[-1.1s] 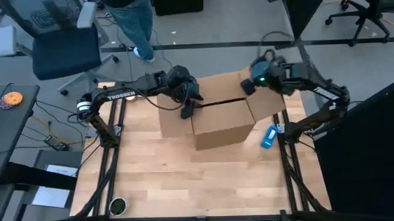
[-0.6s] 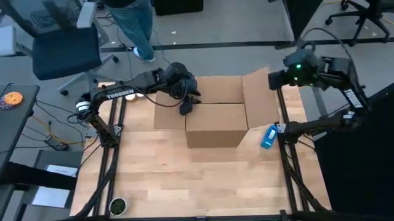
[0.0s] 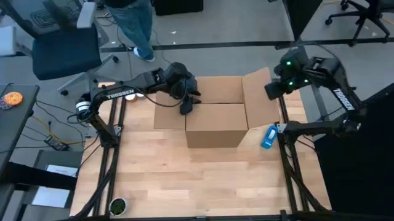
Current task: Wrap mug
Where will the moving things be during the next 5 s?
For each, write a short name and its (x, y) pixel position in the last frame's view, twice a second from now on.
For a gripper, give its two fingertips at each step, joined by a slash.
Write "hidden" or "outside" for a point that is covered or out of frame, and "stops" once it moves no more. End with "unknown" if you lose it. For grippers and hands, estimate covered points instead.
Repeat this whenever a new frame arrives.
brown cardboard box: (217, 109) (212, 110) (206, 111) (204, 110) stops
left gripper: (201, 102)/(201, 95) (198, 101)/(198, 94) (194, 99)/(194, 91) (180, 103)/(180, 94) (166, 107)/(166, 97) (170, 109)/(170, 100) (179, 112)/(179, 104) (174, 111)/(174, 102) (165, 117)/(167, 110) (157, 130)/(160, 123) (159, 137)/(162, 131)
right gripper: (272, 85)/(272, 83) (247, 93)/(247, 91) (219, 102)/(219, 100) (217, 102)/(217, 100) (216, 102)/(216, 100) (218, 101)/(218, 99) (221, 99)/(221, 97) (234, 114)/(234, 113) (241, 129)/(241, 128) (244, 141)/(244, 140) (240, 136)/(240, 134)

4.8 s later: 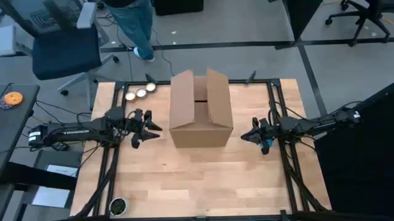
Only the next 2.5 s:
left gripper: (161, 136)/(163, 130) (158, 139)/(161, 132) (150, 140)/(153, 132) (149, 140)/(152, 132) stops

